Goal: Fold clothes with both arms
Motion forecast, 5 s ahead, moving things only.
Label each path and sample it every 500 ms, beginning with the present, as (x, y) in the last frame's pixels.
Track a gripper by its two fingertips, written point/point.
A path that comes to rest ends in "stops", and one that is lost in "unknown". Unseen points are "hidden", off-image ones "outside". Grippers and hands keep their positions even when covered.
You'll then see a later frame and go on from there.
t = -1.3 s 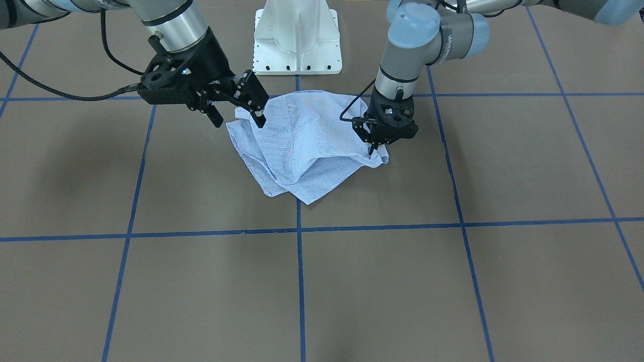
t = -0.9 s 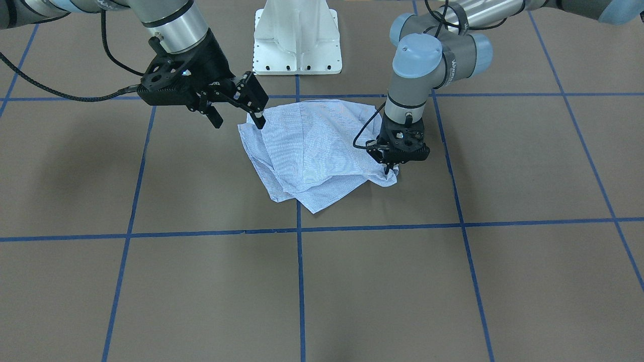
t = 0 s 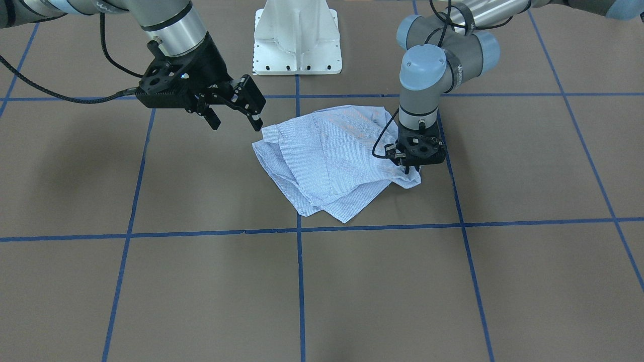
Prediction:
robot's left gripper: (413, 171)/(409, 172) (448, 175)/(412, 175) (571, 186)/(519, 180) outside outside outside outside outside outside stops
robot's right gripper: (259, 128)/(220, 127) (240, 135)/(200, 133) (155, 153)/(103, 154) (17, 158)/outside outside outside outside outside outside outside outside

